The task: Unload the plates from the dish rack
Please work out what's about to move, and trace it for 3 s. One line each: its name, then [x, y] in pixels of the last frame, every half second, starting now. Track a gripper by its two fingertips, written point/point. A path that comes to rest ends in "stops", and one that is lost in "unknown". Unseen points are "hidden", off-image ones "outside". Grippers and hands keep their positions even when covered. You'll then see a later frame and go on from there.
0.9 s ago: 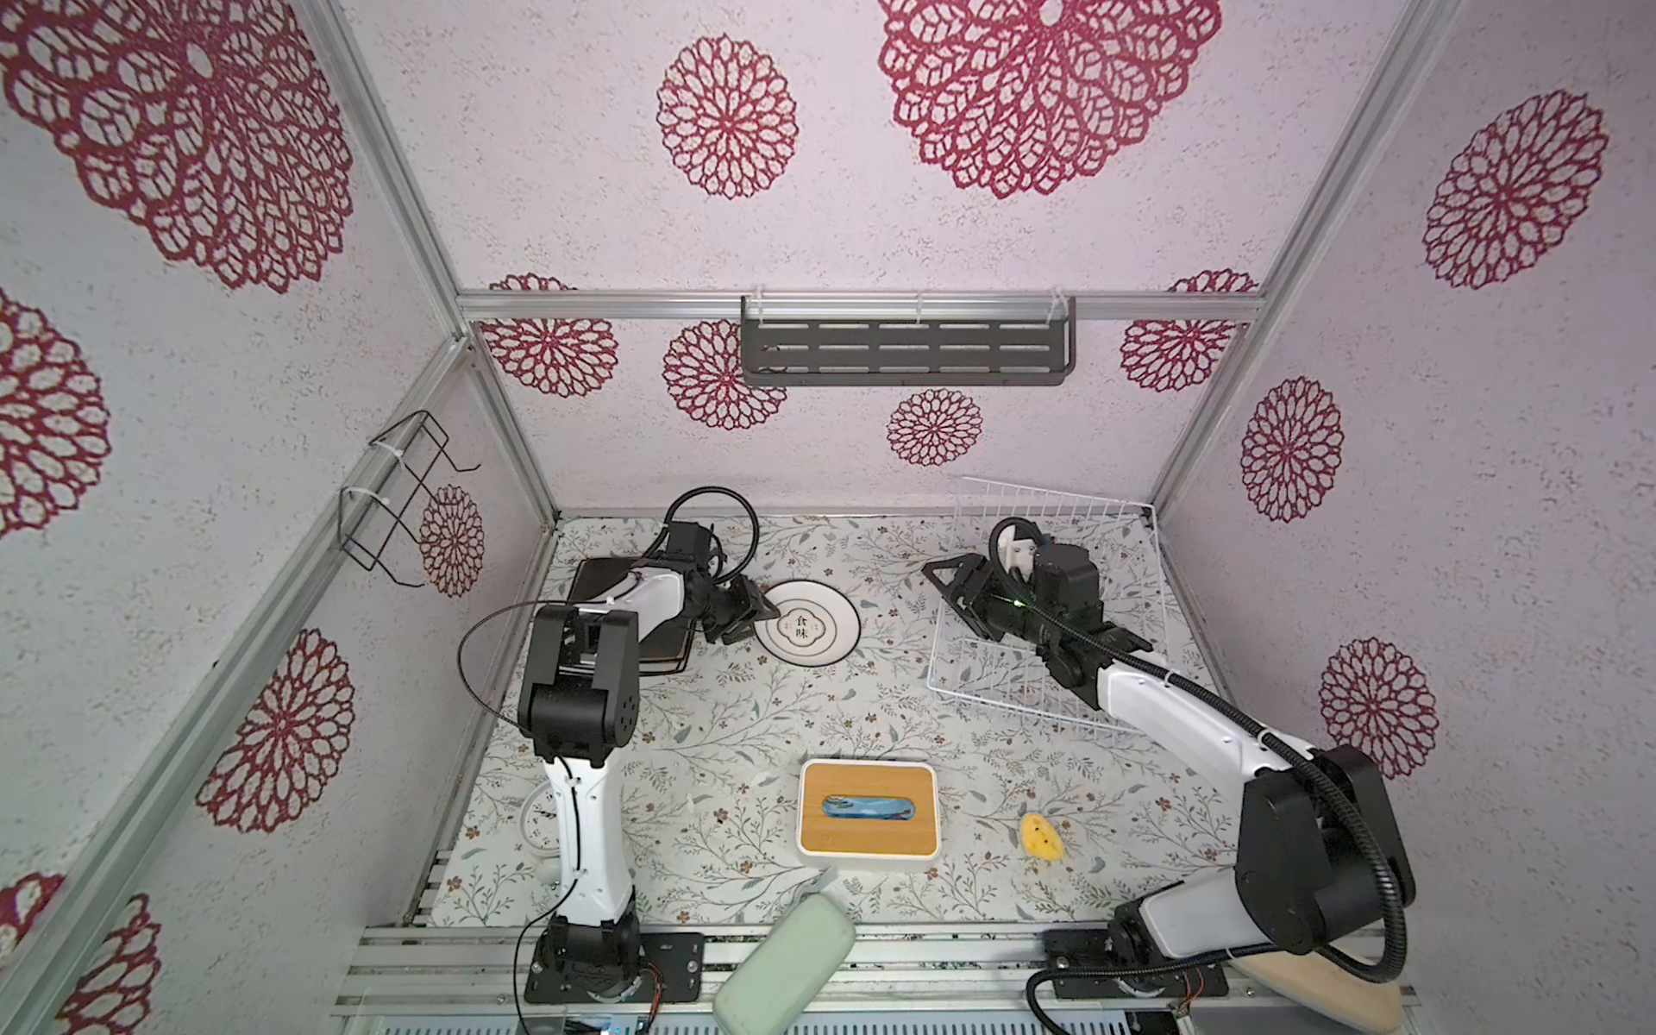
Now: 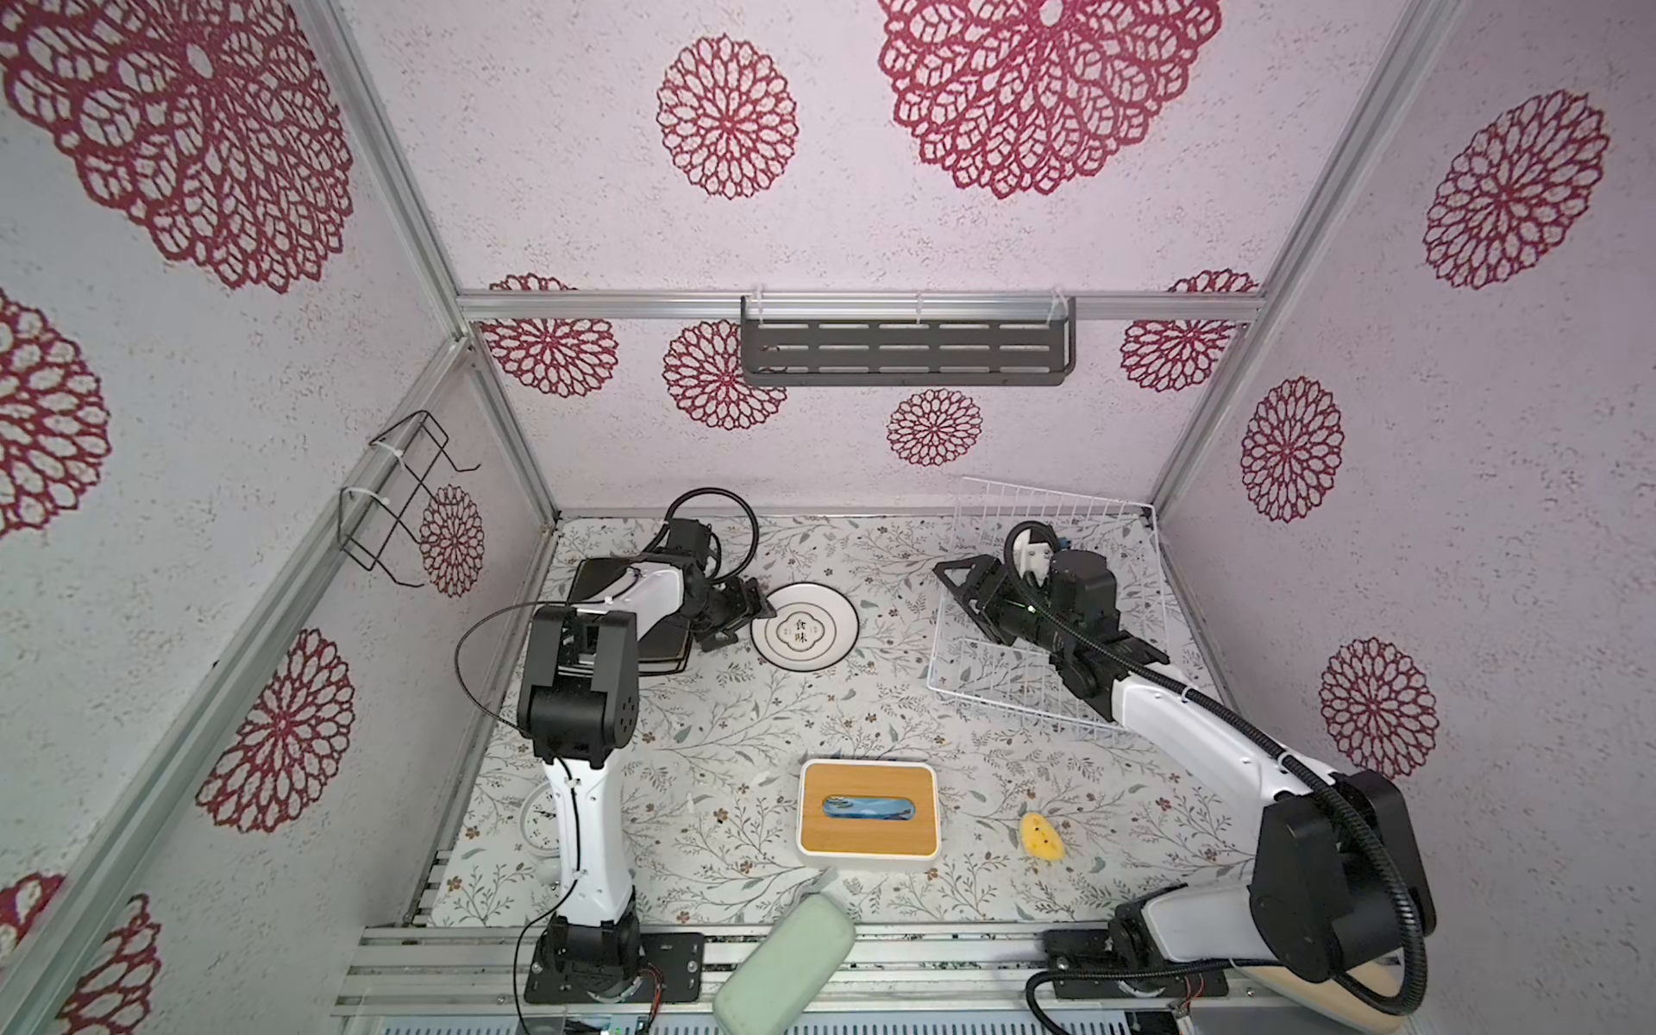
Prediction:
robot's left gripper: [737, 638]/[775, 613] [707, 559]/[758, 537] [610, 574]/[677, 564] [562, 613]/[634, 598] [542, 613]/[615, 590] [539, 630]/[610, 605] [563, 661]/[630, 642]
robot's right gripper: [936, 569]/[956, 596] [985, 572]/[1019, 602] [1063, 628]/[1127, 649] [1088, 644]/[1158, 664] [1090, 644]/[1160, 662] [1084, 635]/[1154, 649] [1081, 631]/[1150, 645]

